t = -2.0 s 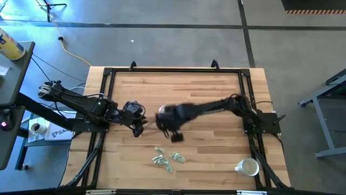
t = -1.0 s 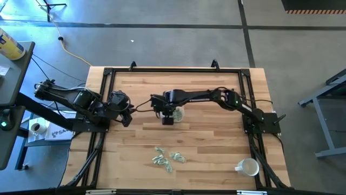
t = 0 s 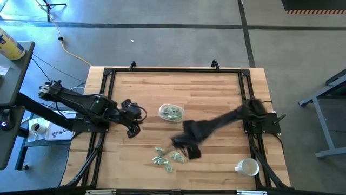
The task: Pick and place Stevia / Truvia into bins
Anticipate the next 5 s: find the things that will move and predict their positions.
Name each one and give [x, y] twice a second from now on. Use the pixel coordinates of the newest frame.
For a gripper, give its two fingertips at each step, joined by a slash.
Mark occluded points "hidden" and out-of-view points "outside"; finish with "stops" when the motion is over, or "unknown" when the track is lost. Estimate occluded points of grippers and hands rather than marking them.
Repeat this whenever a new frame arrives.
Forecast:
green sweetener packet: [159, 150] [159, 150] hidden hidden hidden hidden hidden [173, 114] hidden hidden [171, 113]
robot's left gripper: [142, 118]/[143, 122] [154, 132]/[154, 137] [164, 135]/[164, 139] [161, 142]/[161, 146] [159, 145]/[158, 153] [158, 146]/[157, 151] [162, 137]/[162, 138] [169, 109]/[169, 109] [167, 113]/[167, 115] [165, 114]/[167, 122] [160, 143]/[162, 150]
robot's right gripper: [190, 145]/[188, 136] [209, 140]/[211, 132] [215, 134]/[216, 125] [215, 136]/[216, 127] [211, 134]/[213, 125] [210, 133]/[212, 124] [209, 133]/[211, 124] [206, 123]/[210, 115] [201, 120]/[205, 112] [196, 131]/[199, 123] [183, 152]/[184, 143]

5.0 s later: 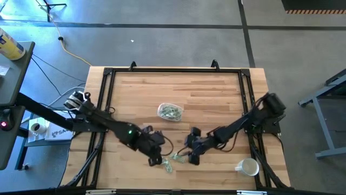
green sweetener packet: [180, 158] [180, 158] [180, 158] hidden hidden hidden [168, 112] stops
robot's left gripper: [160, 143]/[162, 150] [145, 146]/[147, 152] [141, 142]/[142, 148] [134, 134]/[135, 139] [138, 123]/[140, 129] [144, 122]/[145, 127] [145, 122]/[146, 127] [161, 128]/[163, 132] [168, 141]/[170, 148] [172, 148]/[174, 156] [171, 148]/[172, 152]
robot's right gripper: [183, 152]/[184, 143] [180, 163]/[182, 154] [177, 162]/[179, 153] [182, 158]/[182, 156] [180, 140]/[180, 140] [172, 113]/[172, 113] [171, 113]/[172, 109] [188, 132]/[187, 124] [202, 138]/[202, 130] [203, 136]/[203, 127] [202, 132]/[203, 123]

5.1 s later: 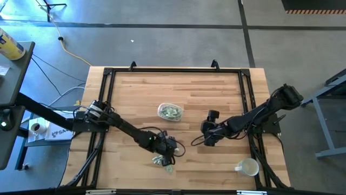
green sweetener packet: [175, 152] [174, 135] [173, 117] [173, 110] stops
robot's left gripper: [171, 147]/[172, 149] [172, 122]/[172, 122] [168, 106]/[168, 106] [165, 112]/[165, 112] [165, 107]/[166, 111] [156, 129]/[157, 133] [154, 154]/[155, 159] [154, 155]/[156, 161] [155, 154]/[156, 161] [155, 153]/[156, 157] [161, 132]/[161, 132]
robot's right gripper: [201, 130]/[203, 122] [199, 112]/[202, 104] [194, 108]/[197, 100] [192, 107]/[195, 100] [191, 111]/[194, 104] [192, 120]/[194, 112] [193, 127]/[193, 118] [193, 128]/[193, 119] [193, 125]/[194, 117] [194, 122]/[194, 114] [193, 118]/[195, 110]

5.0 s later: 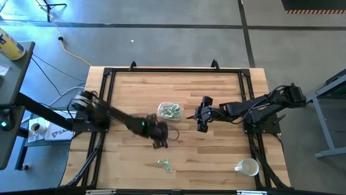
green sweetener packet: [162, 161] [162, 161] [162, 161] [162, 161] [162, 161] [162, 161] [162, 161] hidden [171, 109] stops
robot's left gripper: [161, 132]/[161, 132] [167, 108]/[167, 108] [167, 110]/[167, 110] [164, 107]/[165, 112] [159, 136]/[159, 144] [163, 159]/[162, 166] [162, 155]/[162, 158] [163, 125]/[163, 125] [168, 107]/[168, 108] [168, 109]/[168, 111] [170, 104]/[171, 109]
robot's right gripper: [193, 118]/[195, 110] [191, 112]/[194, 104] [184, 113]/[186, 105] [181, 119]/[182, 110] [183, 134]/[183, 125] [186, 138]/[185, 129] [186, 132]/[187, 123] [188, 106]/[192, 98] [187, 109]/[191, 102] stops

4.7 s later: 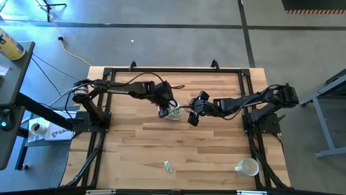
robot's left gripper: [169, 105]/[170, 108] [170, 106]/[171, 111] [174, 116]/[176, 121] [177, 132]/[180, 137] [164, 157]/[166, 162] [156, 174]/[157, 180] [144, 178]/[144, 184] [139, 169]/[139, 175] [139, 138]/[141, 143] [130, 113]/[133, 118] [138, 100]/[141, 104]
robot's right gripper: [186, 111]/[190, 103] [186, 111]/[189, 103] [186, 118]/[188, 110] [190, 146]/[189, 136] [177, 168]/[177, 159] [176, 163]/[179, 153] [171, 169]/[174, 160] [168, 164]/[172, 157] [174, 158]/[174, 157] [168, 111]/[168, 111] [167, 103]/[167, 103]

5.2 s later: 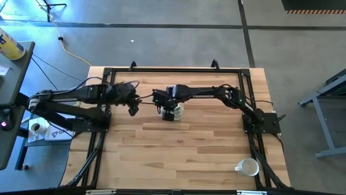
robot's left gripper: [140, 96]/[142, 100] [141, 89]/[143, 92] [140, 85]/[143, 89] [142, 86]/[144, 89] [142, 86]/[144, 90] [144, 89]/[146, 91] [150, 91]/[153, 92] [158, 96]/[159, 100] [154, 109]/[153, 113] [143, 115]/[141, 118] [143, 110]/[142, 112]
robot's right gripper: [167, 107]/[167, 107] [170, 109]/[170, 109] [169, 112]/[169, 110] [169, 114]/[169, 107] [170, 114]/[169, 106] [171, 114]/[170, 106] [196, 118]/[196, 109] [214, 121]/[214, 113] [218, 119]/[216, 111] [218, 112]/[218, 105] [220, 113]/[221, 104]

